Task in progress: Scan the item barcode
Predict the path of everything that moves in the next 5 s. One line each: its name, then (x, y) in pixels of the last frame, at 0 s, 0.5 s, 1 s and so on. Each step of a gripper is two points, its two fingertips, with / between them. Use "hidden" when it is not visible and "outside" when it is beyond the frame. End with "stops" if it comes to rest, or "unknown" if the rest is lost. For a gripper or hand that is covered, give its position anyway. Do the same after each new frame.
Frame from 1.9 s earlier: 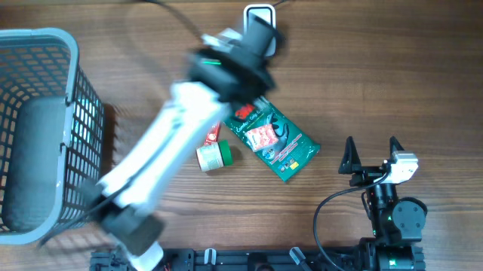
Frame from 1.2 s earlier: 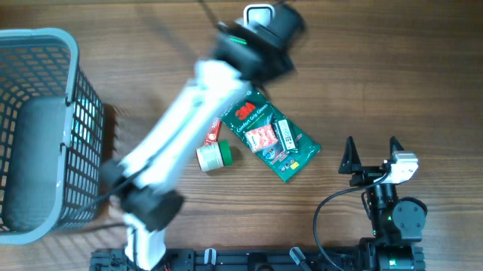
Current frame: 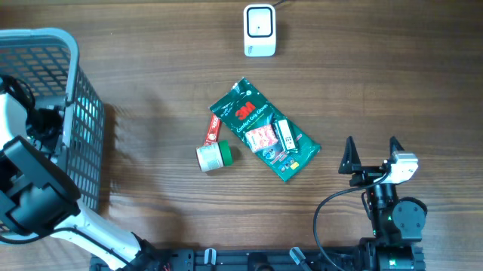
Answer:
teal wipes packet: hidden hidden (41, 163) (42, 163) hidden hidden hidden (48, 160) (48, 160) (60, 150) (90, 123)
left gripper: (47, 120)/(50, 143) (47, 122)/(48, 143) outside (23, 154)/(30, 177) (54, 140)/(51, 172) (55, 140)/(51, 172) (54, 140)/(51, 170) (55, 140)/(51, 167) (55, 140)/(51, 166) (66, 131)/(64, 155) (91, 110)/(95, 129)

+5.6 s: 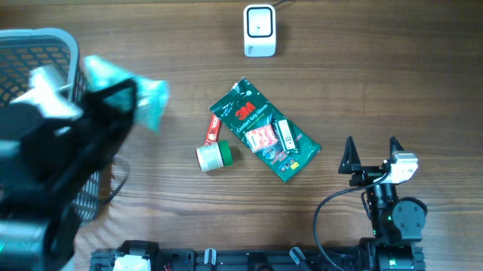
teal wipes packet: (127, 92) (245, 124) (314, 138) (312, 129) stops
left gripper: (121, 84)/(133, 98) (242, 115)/(242, 128) (318, 111)/(316, 131) (229, 65)/(254, 69) (31, 66)/(48, 54) outside (0, 56)/(0, 41) outside outside outside outside
right gripper: (350, 137)/(393, 137) (350, 137)/(393, 137) (350, 137)/(393, 137) (350, 137)/(393, 137) (350, 137)/(393, 137) (350, 137)/(393, 137) (348, 136)/(380, 139) (342, 139)/(363, 140) (334, 144)/(346, 142) (323, 145)/(327, 140) (298, 132)/(304, 127)

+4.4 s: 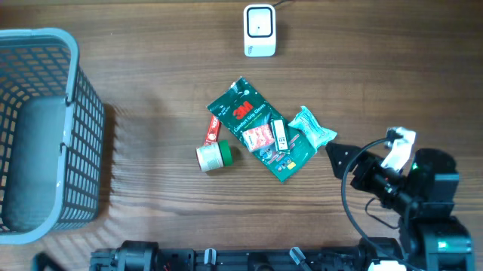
green 3M gloves pack: (263, 129) (263, 129) (263, 129) (263, 129) (263, 129) (263, 131) (263, 134) (263, 134) (266, 136) (270, 139) (270, 139)
small green and white box: (280, 135) (280, 135) (280, 135) (280, 135) (280, 135) (275, 142) (268, 150) (269, 150) (269, 150) hidden hidden
small red and white packet: (258, 138) (258, 138) (258, 138) (258, 138) (258, 138) (255, 138) (252, 136) (252, 136) (256, 140) (261, 146) (262, 146)
left gripper: outside outside (106, 152)/(144, 151) (129, 165)/(164, 156) (133, 177)/(167, 163) (136, 187)/(170, 171) (136, 188)/(170, 172) (136, 188)/(170, 172) (136, 189)/(170, 173) (137, 192)/(171, 175) (137, 194)/(172, 177)
right gripper: (328, 148)/(332, 143) (303, 135)/(309, 130) (285, 125)/(291, 118) (284, 126)/(290, 117) (271, 134)/(277, 120) (273, 144)/(281, 129) (277, 148)/(280, 133) (274, 150)/(280, 138) (265, 158)/(278, 152) (277, 163)/(291, 158) (280, 159)/(293, 154)

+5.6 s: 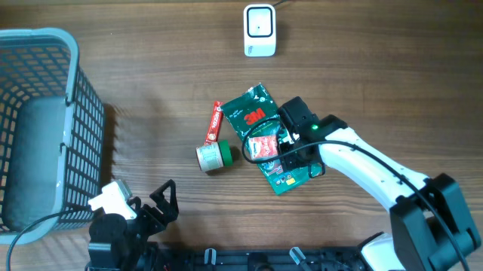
green 3M gloves pack: (271, 139) (265, 139) (260, 139) stops
small green and white box: (287, 140) (287, 135) (288, 129) (270, 140) (252, 151) (255, 135) (288, 78) (284, 30) (283, 19) (297, 36) (375, 79)
small red and white packet: (263, 147) (257, 146) (251, 145) stops
right gripper: (283, 155)/(295, 149) (282, 152)/(295, 147) (281, 149)/(295, 145) (268, 155)/(278, 150) (254, 162)/(261, 154) (257, 145)/(263, 137) (285, 92)/(295, 87) (281, 41)/(292, 37) (279, 27)/(291, 22) (292, 42)/(305, 37) (371, 80)/(381, 83)

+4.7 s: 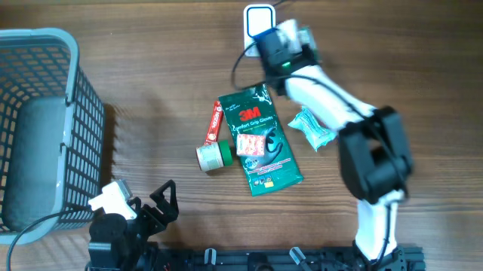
small green and white box: (307, 44) (421, 102) (466, 126) stops
teal wipes packet: (312, 129) (312, 129) (312, 129) (312, 129) (311, 130) (311, 131) (310, 133) hidden hidden (307, 133) (303, 133)
right gripper: (301, 50)/(314, 45) (417, 100)/(425, 108) (421, 91)/(433, 84) (343, 103)/(363, 99) (307, 132)/(325, 137) (304, 126)/(322, 129) (300, 116)/(310, 99) (288, 122)/(299, 110) (270, 140)/(288, 148) (301, 132)/(312, 121) (305, 139)/(314, 127)

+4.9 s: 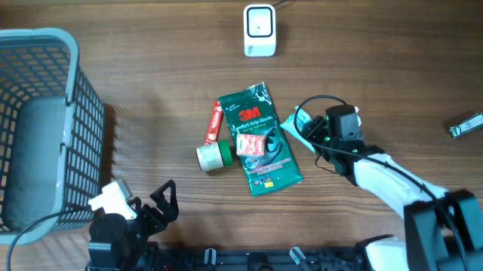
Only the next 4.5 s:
teal wipes packet: (304, 130) (298, 143) (305, 143) (312, 140) (314, 143) hidden (323, 142) (290, 140) (285, 135) (295, 142)
right gripper: (303, 135)/(314, 123) (310, 153)/(312, 143) (319, 151)/(322, 143) (319, 145)/(326, 133) (310, 140)/(322, 136) (298, 149)/(315, 154) (295, 154)/(312, 161) (275, 140)/(290, 142) (267, 135)/(287, 134) (264, 140)/(290, 140)

